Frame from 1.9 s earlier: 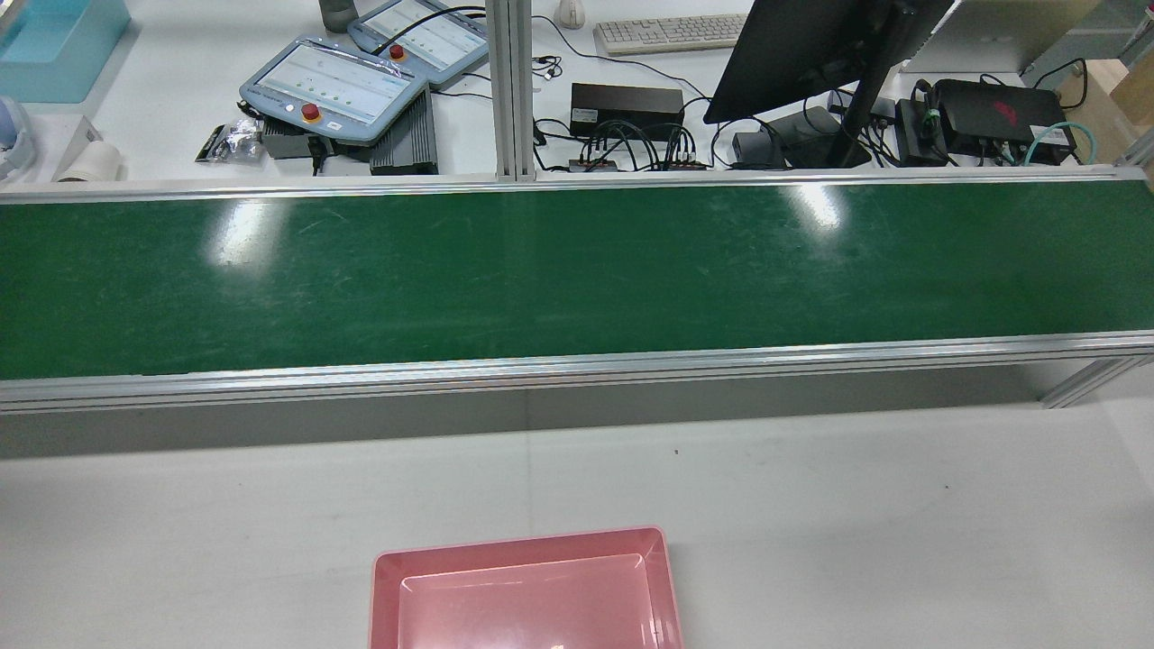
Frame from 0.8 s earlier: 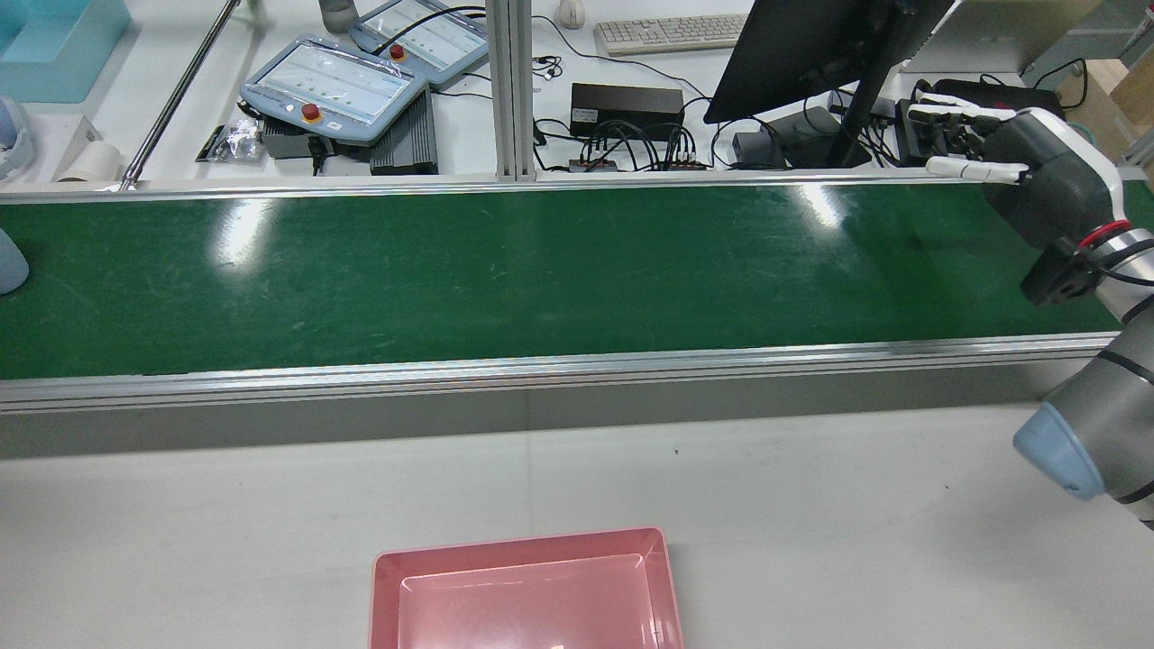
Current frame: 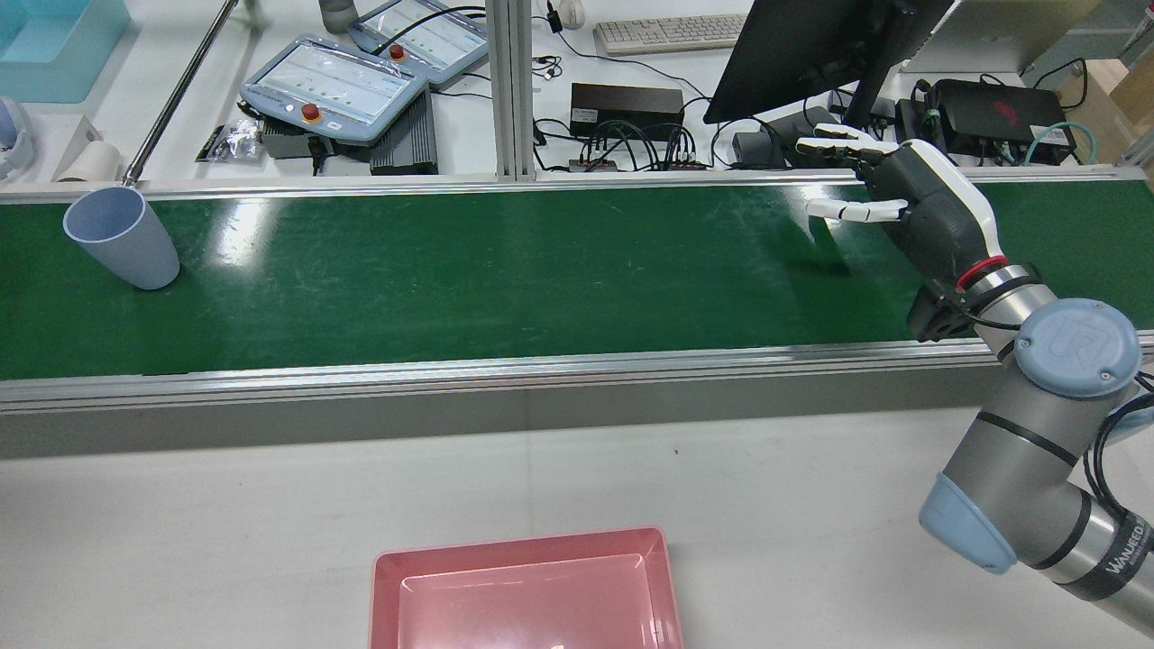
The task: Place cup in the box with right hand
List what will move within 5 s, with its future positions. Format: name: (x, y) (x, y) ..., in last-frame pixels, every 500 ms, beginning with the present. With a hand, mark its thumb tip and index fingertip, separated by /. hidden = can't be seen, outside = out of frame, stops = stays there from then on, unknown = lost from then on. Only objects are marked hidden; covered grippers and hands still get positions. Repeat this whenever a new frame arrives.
blue plastic cup: (123, 236) (212, 234) (300, 232) (388, 229) (475, 227) (537, 226) (634, 222) (711, 220) (780, 211) (836, 188) (891, 164)
five-fingered robot hand: (810, 207)/(799, 142) (833, 229)/(813, 153) (825, 232)/(810, 154) (818, 235)/(807, 154) (811, 238)/(804, 155) (807, 241)/(799, 158) (794, 247)/(785, 169) (794, 256)/(784, 173) (804, 256)/(793, 170) (831, 231)/(820, 156) (859, 206)/(848, 142)
human hand on the left: outside (553, 14)/(544, 34) (566, 13)/(555, 31) (579, 11)/(567, 28) (591, 9)/(579, 25) stops

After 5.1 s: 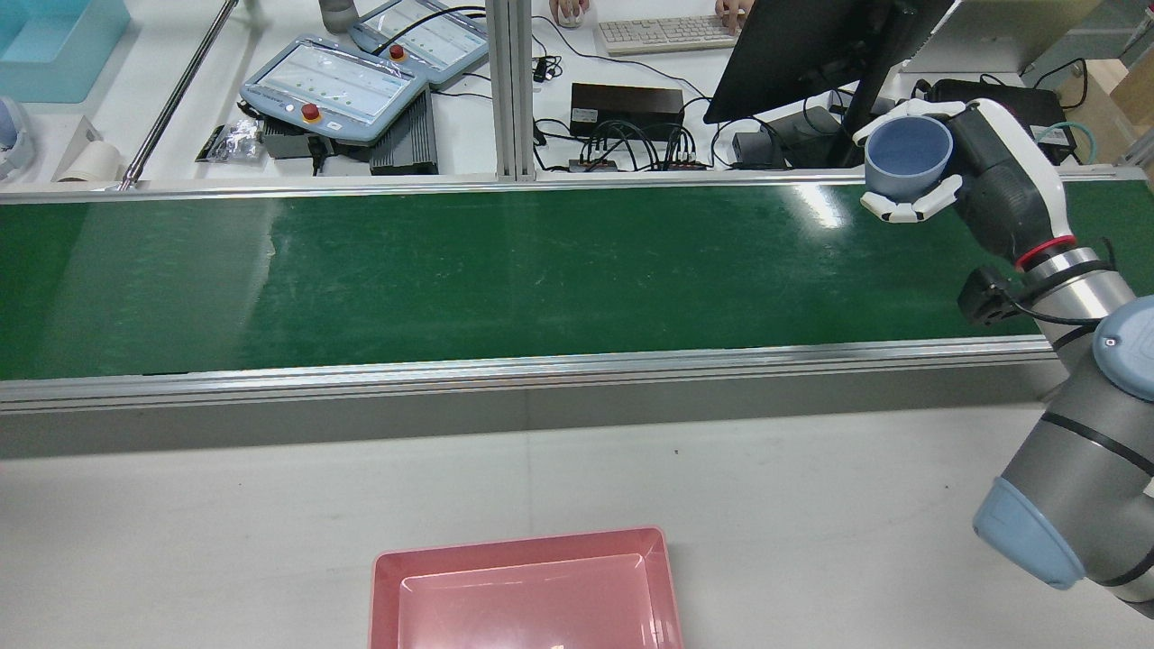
blue plastic cup: (905, 159) (885, 159) (674, 393) (612, 508) (580, 576) (566, 578) (539, 609) (528, 627) (517, 645) (516, 646) (516, 613)
five-fingered robot hand: (865, 200)/(855, 139) (845, 206)/(828, 140) (660, 456)/(609, 383) (609, 567)/(555, 498) (579, 629)/(529, 566) (563, 627)/(515, 542) (566, 646)/(495, 486) (759, 416)/(701, 285) (963, 170)/(921, 74) (1072, 112)/(1054, 10) outside
human hand on the left: (588, 9)/(575, 22) (588, 9)/(575, 22) (588, 9)/(575, 22) (588, 9)/(575, 22) (588, 9)/(575, 22) (588, 9)/(575, 22) (588, 9)/(575, 22) (588, 9)/(575, 22) (588, 9)/(575, 22) (588, 9)/(575, 22) (568, 39)/(555, 63)
human hand on the right: (718, 13)/(730, 31) (718, 13)/(729, 29) (718, 13)/(730, 30) (723, 8)/(735, 21) (723, 5)/(735, 15) (701, 9)/(715, 22) (664, 16)/(685, 27) (688, 11)/(704, 20) (715, 5)/(727, 12) stops

